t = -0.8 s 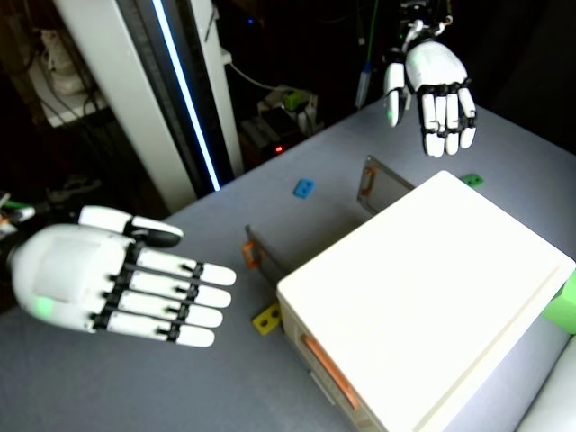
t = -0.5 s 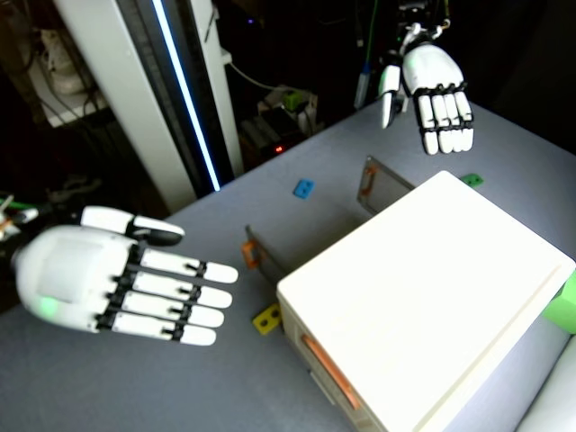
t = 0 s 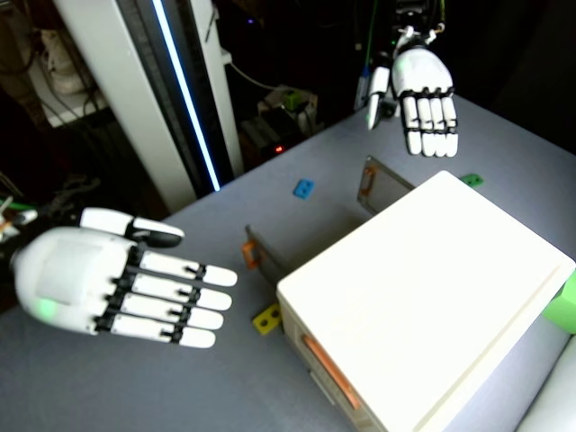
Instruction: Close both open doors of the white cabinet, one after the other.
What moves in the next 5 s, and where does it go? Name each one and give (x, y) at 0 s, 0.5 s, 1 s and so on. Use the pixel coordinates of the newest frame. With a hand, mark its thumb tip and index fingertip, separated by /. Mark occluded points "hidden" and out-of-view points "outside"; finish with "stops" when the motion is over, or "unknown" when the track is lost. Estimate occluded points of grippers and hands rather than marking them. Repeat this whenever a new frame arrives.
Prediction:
translucent cabinet door with orange handle: (390, 195) (384, 203) (379, 210) (379, 212) (379, 212) (381, 223) hidden hidden hidden hidden hidden
left robot hand: (182, 236)/(235, 279) (182, 235)/(235, 278) (183, 235)/(236, 277) (183, 235)/(236, 276) (183, 236)/(236, 276) (183, 236)/(236, 278) (184, 236)/(237, 276) (184, 234)/(237, 274) (186, 223)/(240, 260) (194, 203)/(254, 234) (202, 204)/(262, 233)
right robot hand: (371, 128)/(415, 153) (357, 134)/(395, 164) (344, 138)/(377, 172) (335, 141)/(363, 176) (330, 147)/(355, 184) (328, 156)/(353, 195) (325, 164)/(350, 205) (325, 161)/(348, 201) (341, 144)/(373, 179) (365, 126)/(412, 153) (368, 123)/(417, 148)

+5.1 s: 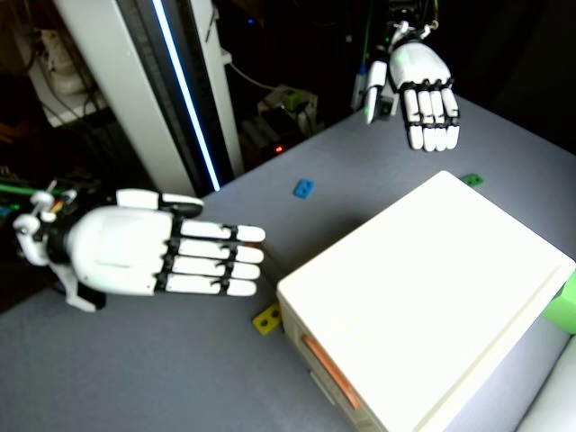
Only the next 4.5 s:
translucent cabinet door with orange handle: (270, 264) (276, 258) (279, 257) (280, 257) (287, 255) (293, 255) hidden hidden hidden hidden
left robot hand: (203, 205)/(263, 235) (197, 224)/(252, 265) (194, 220)/(251, 256) (207, 205)/(266, 233) (219, 204)/(279, 227) (231, 201)/(292, 220) (243, 203)/(304, 222) (249, 202)/(310, 221) (232, 199)/(291, 224) (204, 197)/(260, 229)
right robot hand: (368, 122)/(417, 148) (369, 122)/(418, 147) (369, 123)/(418, 147) (369, 123)/(417, 149) (369, 124)/(418, 149) (370, 124)/(417, 149) (367, 125)/(415, 151) (368, 125)/(415, 150) (372, 118)/(426, 138) (375, 108)/(440, 121)

